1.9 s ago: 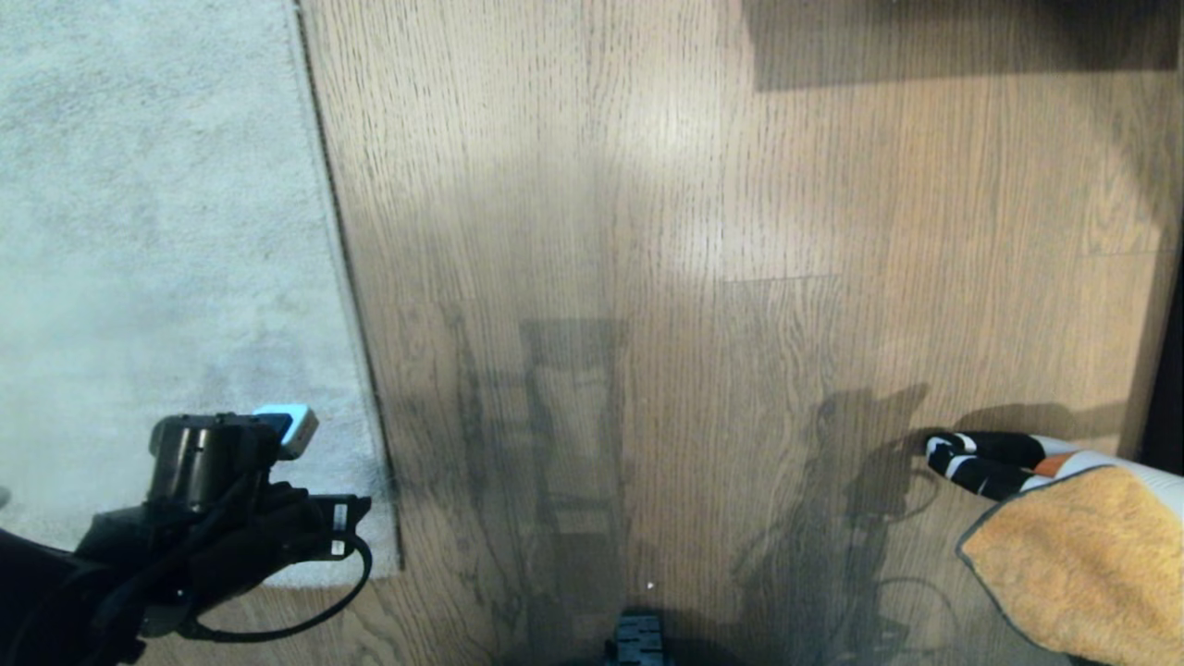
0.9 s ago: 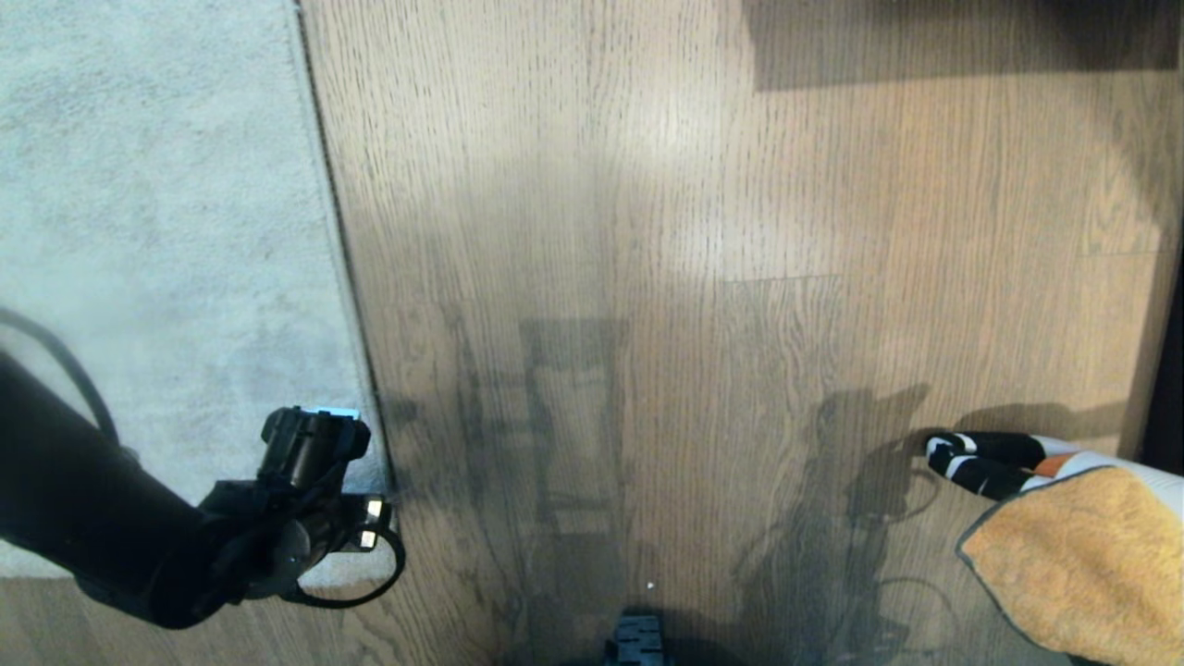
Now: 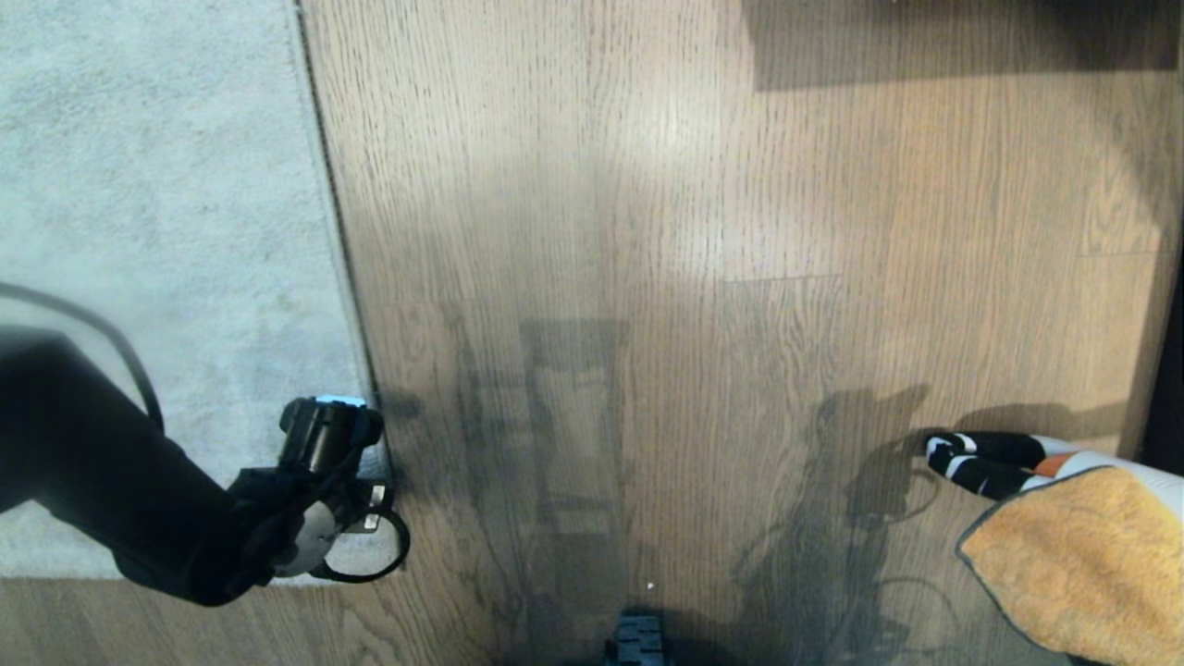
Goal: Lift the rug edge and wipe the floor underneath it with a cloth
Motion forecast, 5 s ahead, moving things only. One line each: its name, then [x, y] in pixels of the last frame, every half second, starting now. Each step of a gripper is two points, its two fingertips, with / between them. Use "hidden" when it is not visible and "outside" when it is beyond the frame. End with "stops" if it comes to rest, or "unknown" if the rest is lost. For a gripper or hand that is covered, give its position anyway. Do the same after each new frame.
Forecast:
robot's left gripper: [304, 482]/[393, 487] [311, 479]/[399, 485] [324, 478]/[411, 485] [326, 474]/[413, 480] [309, 475]/[397, 480] [286, 472]/[375, 483] [259, 455]/[352, 468] [252, 417]/[346, 428] [252, 384]/[346, 397] [247, 421]/[342, 442] [255, 450]/[350, 476]

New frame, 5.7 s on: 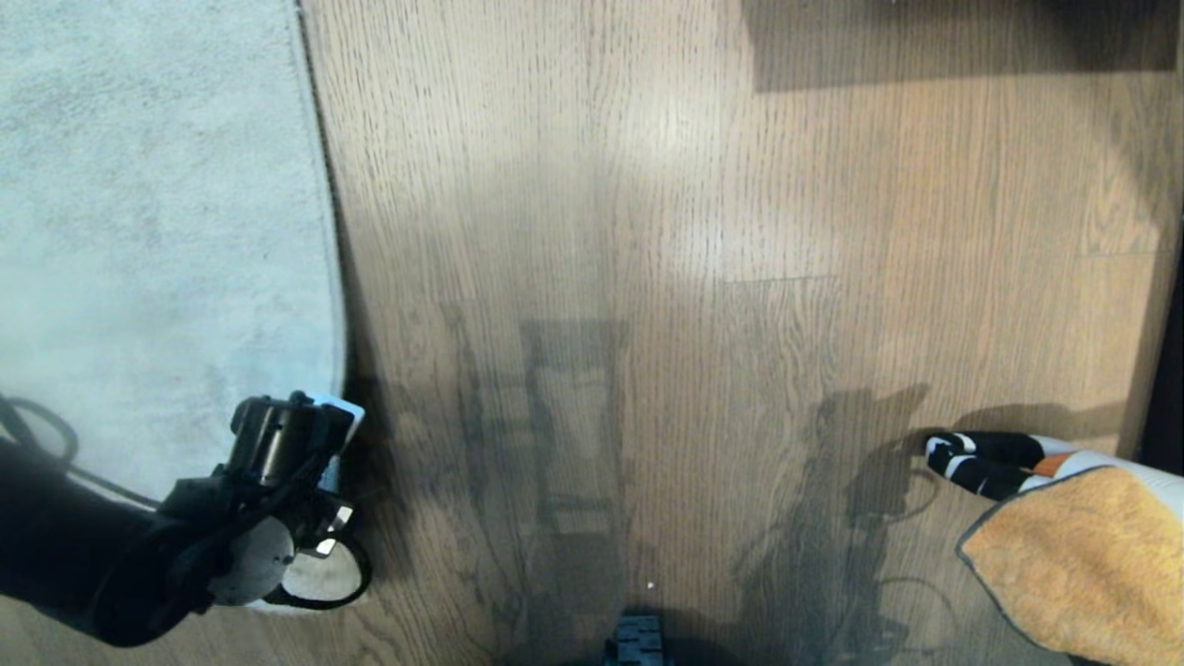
robot's left gripper: [264, 469]/[357, 502] [263, 499]/[354, 539] [250, 514]/[342, 554] [235, 500]/[324, 540] [240, 501]/[330, 538] [239, 512]/[328, 551] [258, 523]/[310, 546] [281, 532]/[289, 535] [286, 525]/[293, 528] [280, 510]/[288, 513] [277, 502]/[285, 504]

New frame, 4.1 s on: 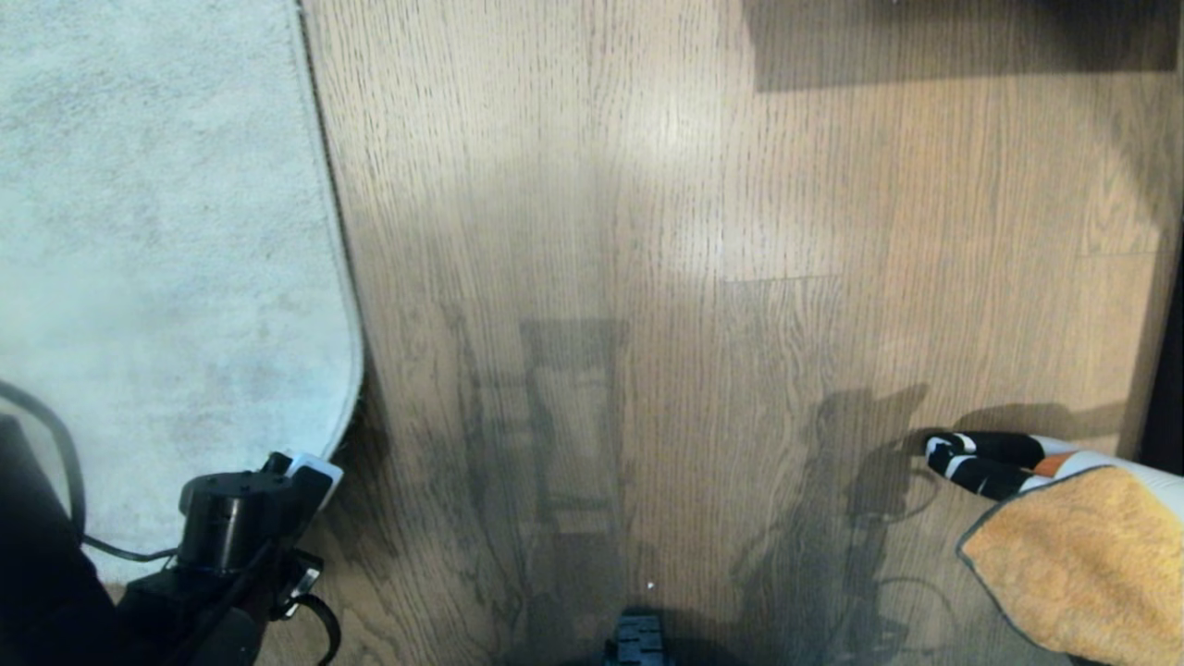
light grey rug: [166, 292] [166, 288] [166, 284] [165, 279] [163, 271] [161, 261] [160, 255] [159, 256] [159, 259] [176, 260] [202, 263]
robot's left gripper: [285, 522]/[292, 525] [280, 507]/[288, 510] [275, 498]/[283, 501] [262, 484]/[270, 487] [239, 468]/[248, 470] [190, 439]/[200, 442] [159, 408]/[171, 411] [153, 422]/[164, 425] [150, 432]/[162, 434] stops

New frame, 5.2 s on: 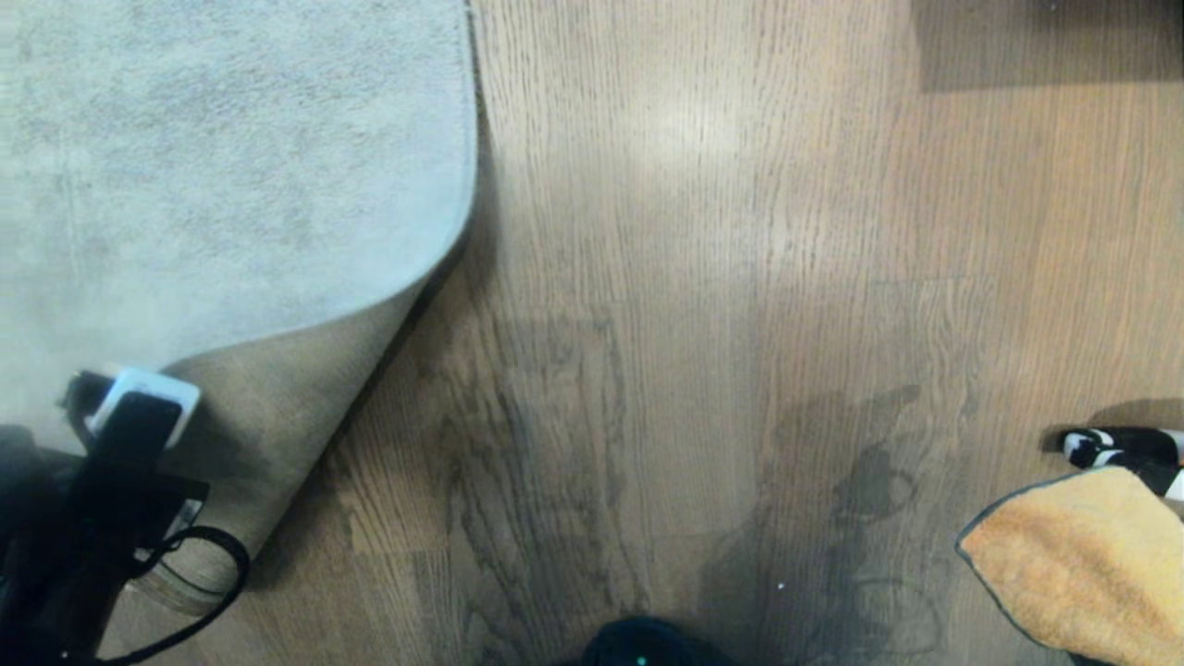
orange cloth: [1099, 572] [1108, 572] [1104, 572] [1101, 572] [1101, 572] [1101, 572] [1101, 572] [1101, 572] [1085, 568] [1025, 563] [964, 558]
robot's left gripper: [153, 434]/[164, 436] [152, 433]/[163, 435] [128, 408]/[140, 410] [103, 362]/[116, 366] [110, 343]/[123, 347] [110, 349]/[122, 353] [80, 348]/[93, 351] [81, 349]/[94, 352] [81, 349]/[94, 352] [88, 351]/[101, 355] [99, 351]/[111, 355]
robot's right gripper: outside outside outside outside outside outside outside outside outside outside [1078, 637]/[1078, 631]

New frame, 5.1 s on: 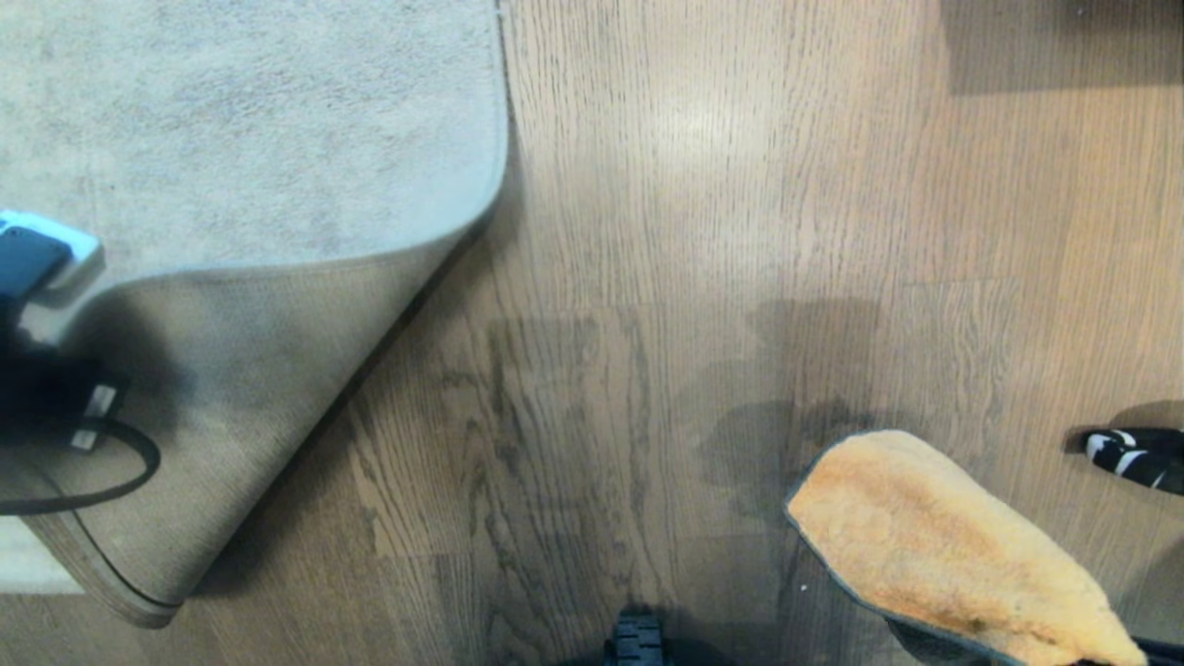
orange cloth: [956, 557] [836, 522] [700, 507] [586, 459] [498, 449] [441, 432] [420, 427] [419, 425] [439, 400] [458, 377] [462, 347]
robot's right gripper: [1061, 635]/[1060, 629] [903, 586]/[902, 580] [738, 552]/[738, 546] [598, 491]/[600, 486] [489, 488]/[493, 483] [420, 472]/[424, 468] [398, 457]/[403, 454] [388, 469]/[392, 466] [424, 424]/[428, 422] [484, 372]/[487, 370] [496, 341]/[499, 340]

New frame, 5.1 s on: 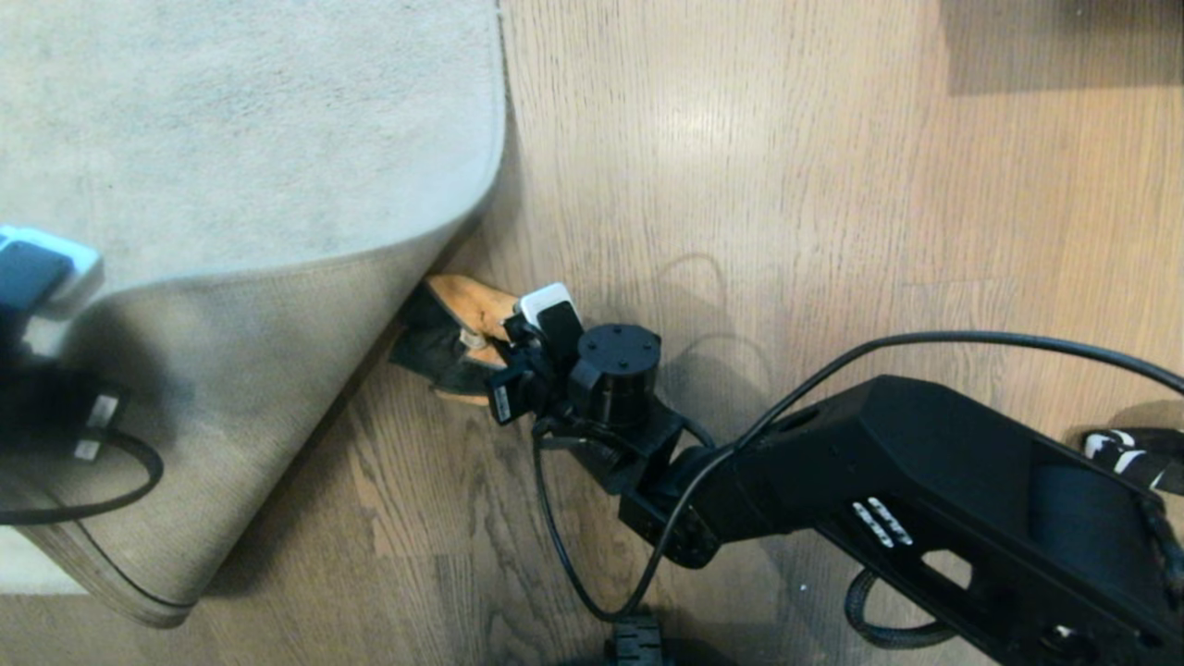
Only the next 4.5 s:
orange cloth: [462, 339] [469, 328] [455, 371] [414, 441] [414, 426] [432, 371] [436, 363] [433, 378] [424, 410] [416, 440]
robot's right gripper: [503, 329]/[507, 328] [518, 316]/[521, 315] [439, 403]/[442, 400] [398, 488]/[402, 485] [392, 460]/[396, 458] [445, 369]/[448, 367] [497, 289]/[500, 288] [449, 362]/[453, 361] [392, 498]/[395, 495] [397, 463]/[400, 461]

